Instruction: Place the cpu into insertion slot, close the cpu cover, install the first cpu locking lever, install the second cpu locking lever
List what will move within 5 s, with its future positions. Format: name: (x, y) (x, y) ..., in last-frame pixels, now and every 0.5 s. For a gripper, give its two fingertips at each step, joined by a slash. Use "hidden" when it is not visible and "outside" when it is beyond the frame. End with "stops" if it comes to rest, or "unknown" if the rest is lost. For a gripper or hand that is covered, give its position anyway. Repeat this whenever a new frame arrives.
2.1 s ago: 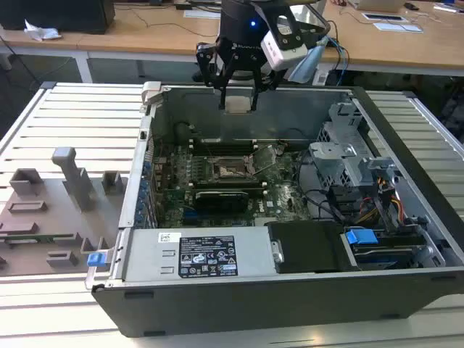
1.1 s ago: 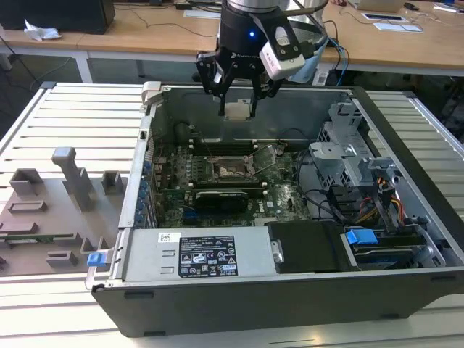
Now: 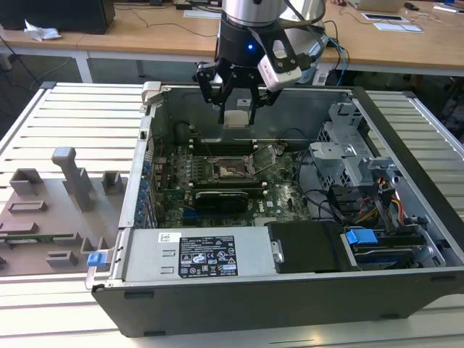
silver CPU chip: (236, 119) (236, 122) (236, 124) (235, 126) (235, 128) (235, 130) (235, 131) (234, 132) (234, 135) (234, 137) (234, 140)
gripper: (248, 124)/(224, 123) (248, 126)/(223, 125) (248, 128)/(223, 127) (248, 130)/(223, 129) (247, 132)/(223, 132) (247, 134)/(223, 133) (247, 136)/(223, 135) (247, 137)/(223, 136) (246, 139)/(223, 138) (246, 141)/(223, 140) (246, 144)/(222, 143)

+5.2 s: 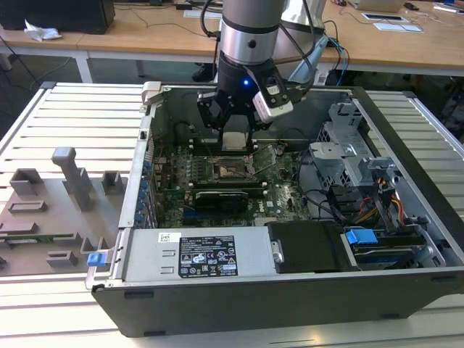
silver CPU chip: (234, 141) (234, 142) (234, 143) (234, 145) (233, 146) (233, 148) stops
gripper: (246, 144)/(222, 144) (246, 147)/(222, 146) (245, 146)/(222, 146) (245, 148)/(222, 147) (245, 149)/(222, 149) (244, 152)/(222, 151) (244, 155)/(222, 154) (247, 154)/(225, 153) stops

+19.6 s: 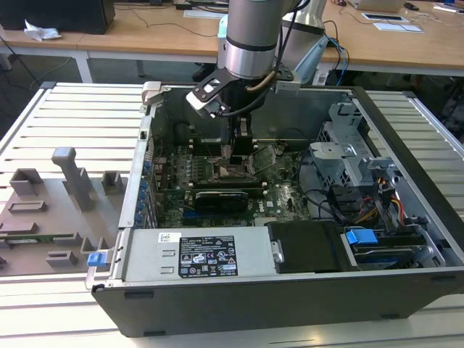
silver CPU chip: (232, 152) (232, 153) (232, 154) (232, 156) (232, 158) (232, 160) (231, 163) (231, 165) stops
gripper: (235, 163)/(234, 149) (235, 164)/(234, 149) (235, 166)/(233, 151) (236, 167)/(233, 152) (235, 168)/(232, 154) (235, 173)/(232, 158) (234, 175)/(232, 160) stops

